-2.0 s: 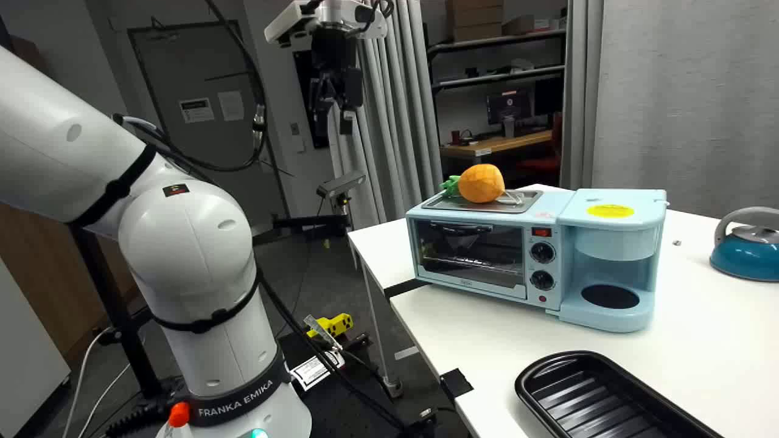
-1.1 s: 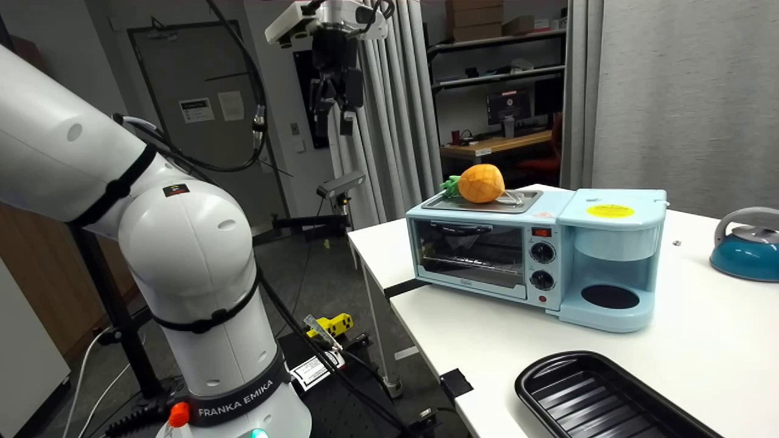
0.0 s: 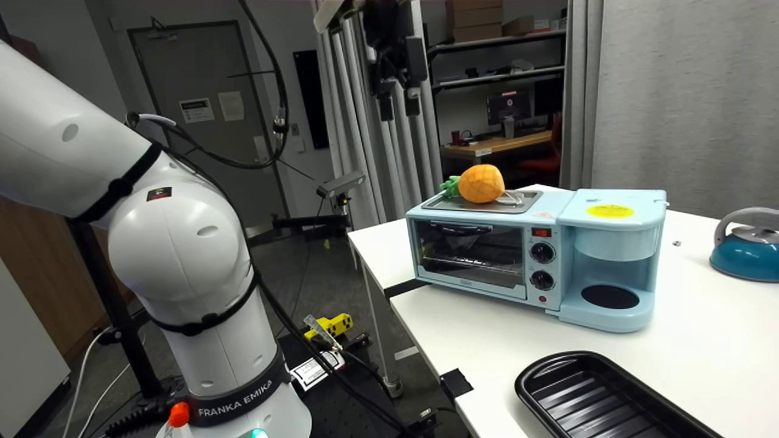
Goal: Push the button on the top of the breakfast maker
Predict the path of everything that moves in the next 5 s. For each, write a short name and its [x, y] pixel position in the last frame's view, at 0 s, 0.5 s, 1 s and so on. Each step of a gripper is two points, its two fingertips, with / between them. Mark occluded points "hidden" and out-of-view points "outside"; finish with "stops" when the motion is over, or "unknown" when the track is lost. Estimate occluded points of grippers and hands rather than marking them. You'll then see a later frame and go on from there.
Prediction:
gripper: [413, 114]/[390, 120] [462, 113]/[436, 115] [465, 111]/[439, 114] [492, 113]/[465, 114] [541, 112]/[513, 111] [574, 135]/[547, 131] [577, 149]/[553, 143] [577, 149]/[553, 143] [580, 154]/[557, 148] [590, 158]/[576, 153] [591, 163]/[590, 163]

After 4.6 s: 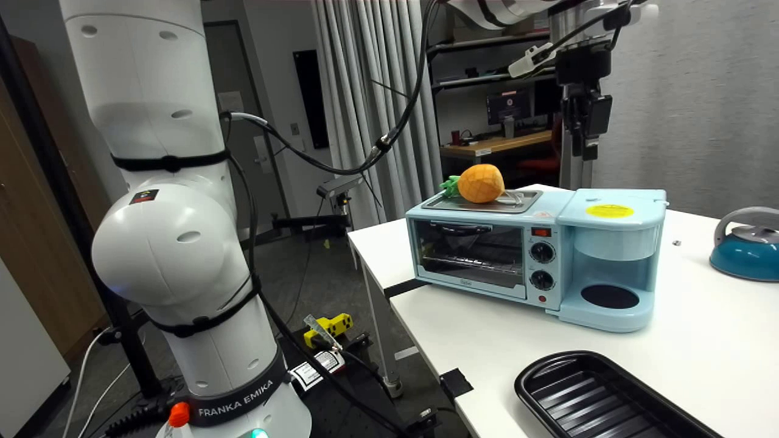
light blue coffee filter basket: [616, 240] [616, 240] [616, 240] [616, 240] [616, 240] [616, 240] [629, 241] [660, 245] stops
gripper: [591, 159]/[580, 155] [590, 165]/[590, 165] [592, 175]/[592, 175] [595, 180]/[595, 180] [594, 189]/[594, 189] [596, 197]/[596, 197] [596, 199]/[596, 199] [596, 199]/[596, 199] [590, 200]/[590, 200] [564, 188]/[564, 188] [534, 166]/[532, 164]

